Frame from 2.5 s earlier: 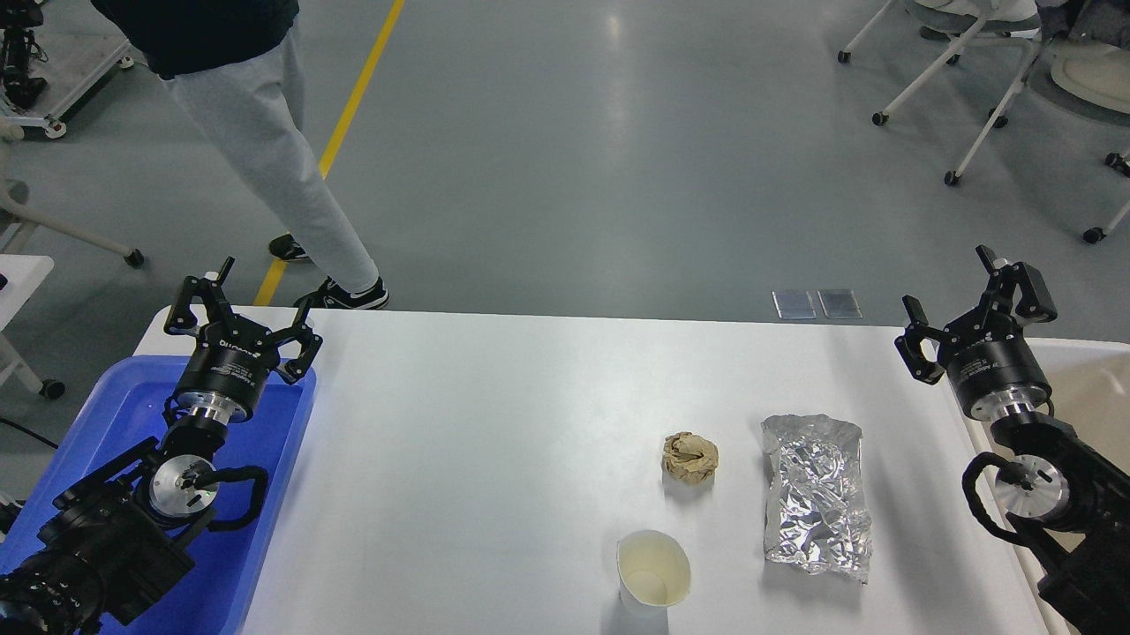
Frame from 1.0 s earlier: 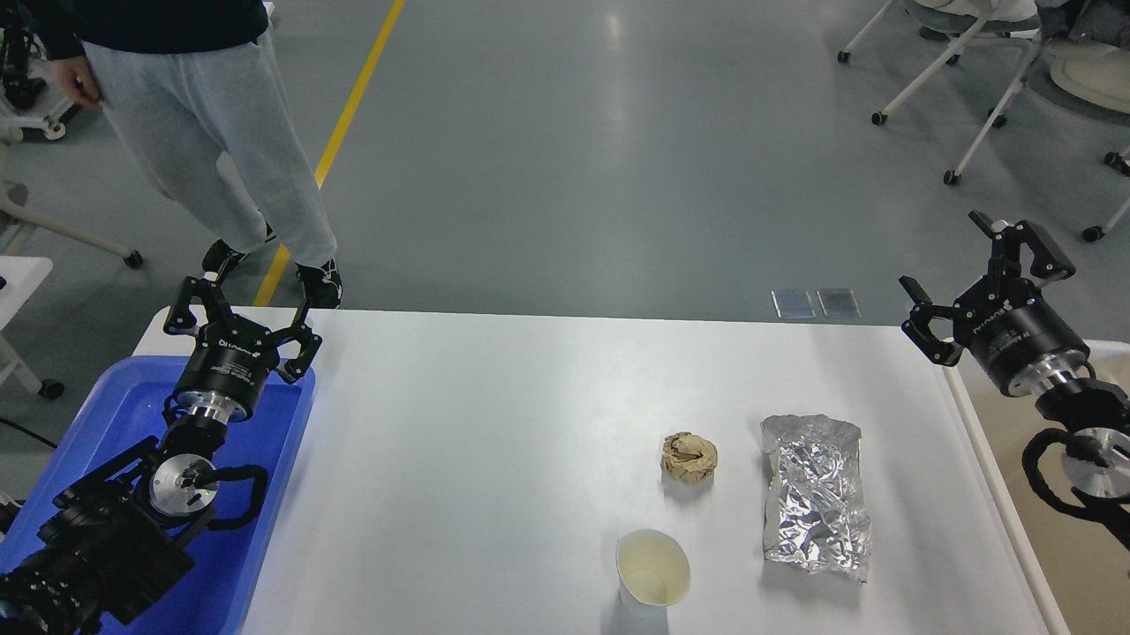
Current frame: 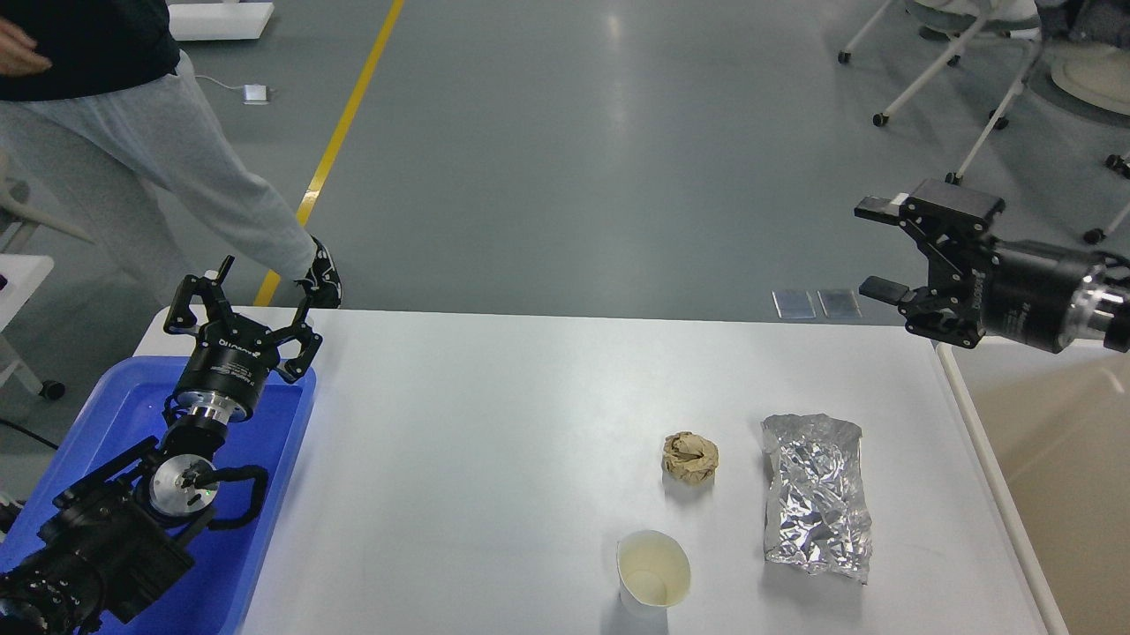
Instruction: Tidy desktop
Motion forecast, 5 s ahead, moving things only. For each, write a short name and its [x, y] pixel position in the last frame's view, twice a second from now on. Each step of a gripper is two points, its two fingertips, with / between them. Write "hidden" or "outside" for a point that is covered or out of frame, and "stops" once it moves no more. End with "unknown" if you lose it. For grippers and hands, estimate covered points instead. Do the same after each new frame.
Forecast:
white paper cup: [653, 571] [653, 571] [653, 571] [653, 571] [653, 571] [653, 571] [653, 571] [653, 571] [660, 571] [683, 506] [728, 363]
robot's right gripper: [854, 192]/[859, 264] [759, 337]/[806, 363] [701, 447]/[755, 439] [683, 524]/[737, 504] [680, 539]/[735, 523] [652, 545]/[707, 531] [649, 553]/[705, 540] [654, 544]/[669, 542] [657, 550]/[657, 550] [686, 482]/[686, 482] [743, 322]/[743, 322]

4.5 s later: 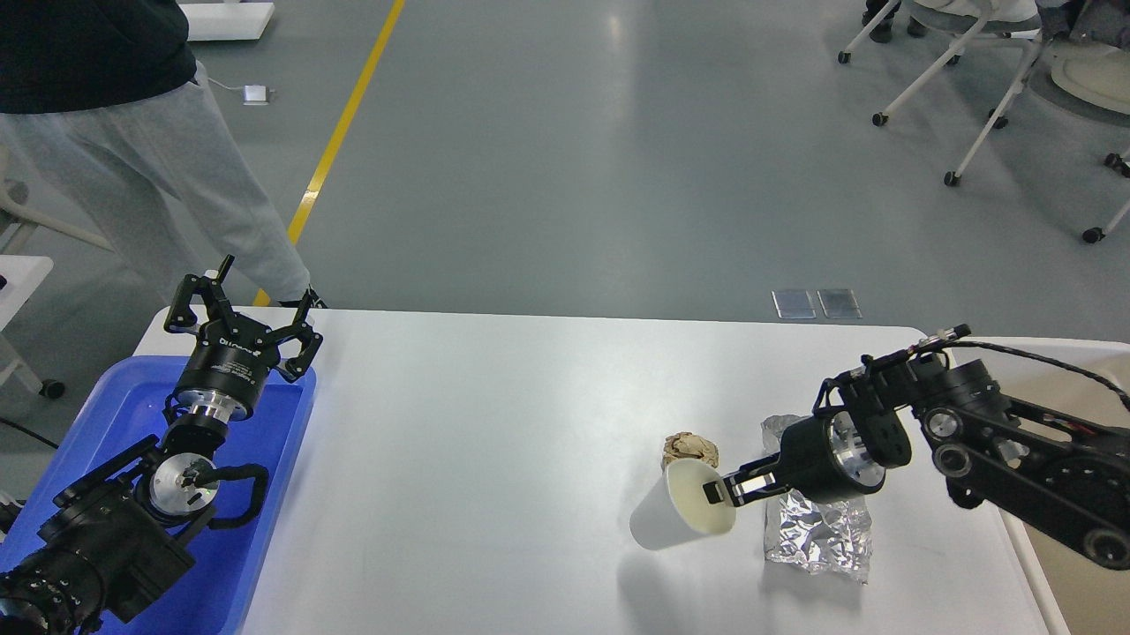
white paper cup: [683, 504] [729, 361] [800, 227] [865, 204] [979, 239] [1068, 266] hidden hidden hidden hidden hidden
robot's right gripper: [686, 479]/[686, 479] [744, 319]/[744, 319] [819, 186]/[819, 186] [891, 176]/[891, 176] [1014, 220]/[1014, 220] outside outside outside outside outside outside

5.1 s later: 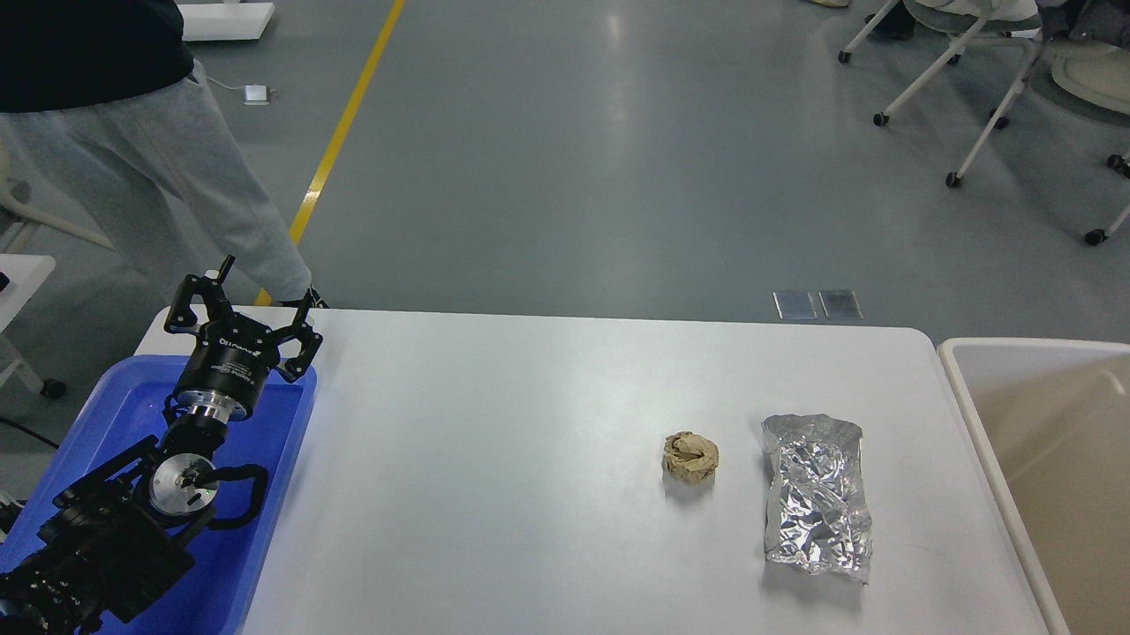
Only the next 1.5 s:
robot's right gripper: outside [1105, 340]/[1068, 400] [967, 305]/[912, 355] [909, 273]/[851, 319]

